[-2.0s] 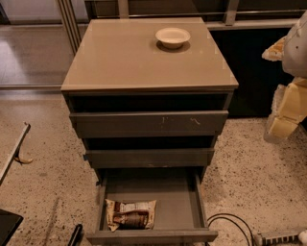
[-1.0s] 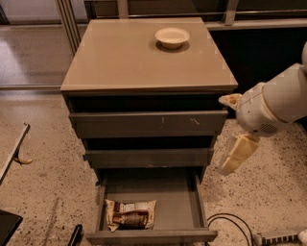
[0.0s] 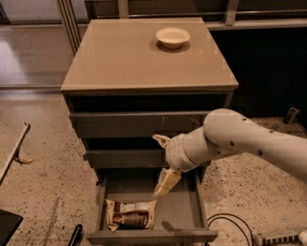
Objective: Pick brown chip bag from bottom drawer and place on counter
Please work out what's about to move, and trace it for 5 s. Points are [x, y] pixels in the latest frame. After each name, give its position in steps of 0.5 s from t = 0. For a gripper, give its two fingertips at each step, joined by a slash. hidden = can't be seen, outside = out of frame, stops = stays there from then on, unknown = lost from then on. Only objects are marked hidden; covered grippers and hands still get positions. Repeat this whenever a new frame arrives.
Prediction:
robot gripper: [153, 136]/[156, 197] [153, 141]/[157, 200] [154, 156]/[161, 209] [150, 170]/[157, 219] [147, 179]/[153, 223] [145, 184]/[152, 228] [143, 185]/[150, 229] [142, 185]/[147, 227] [139, 183]/[144, 223] [136, 187]/[141, 226] [134, 191]/[138, 228]

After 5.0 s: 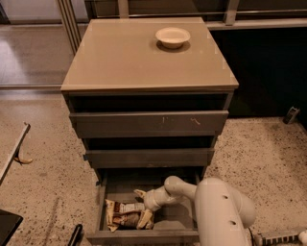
brown chip bag: [130, 215] [129, 214] [129, 214] [133, 207] [140, 200] [150, 192] [155, 186] [158, 171] [161, 154] [163, 147] [166, 140]
robot gripper: [134, 191]/[138, 228] [133, 198]/[134, 224] [133, 202]/[132, 221] [140, 199]/[139, 213] [148, 192]/[147, 204] [158, 184]/[157, 197] [163, 176]/[164, 190] [165, 160]/[167, 175] [169, 142]/[171, 158] [172, 135]/[173, 151] [175, 128]/[176, 145]

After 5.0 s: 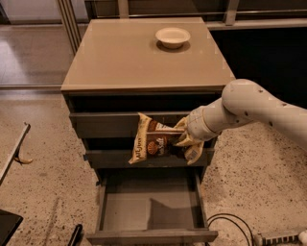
brown chip bag: [166, 140] [160, 124] [145, 102] [145, 81] [145, 59] [146, 45] [147, 47] [146, 49] [145, 51] [147, 54] [152, 57]
robot gripper: [175, 128]/[176, 145] [169, 111]/[171, 129] [156, 85]/[155, 105] [159, 65]/[155, 85] [161, 46]/[155, 66] [164, 33]/[156, 53] [164, 37]/[156, 54] [164, 42]/[154, 56] [162, 44]/[153, 57] [161, 43]/[150, 62] [162, 37]/[145, 73]

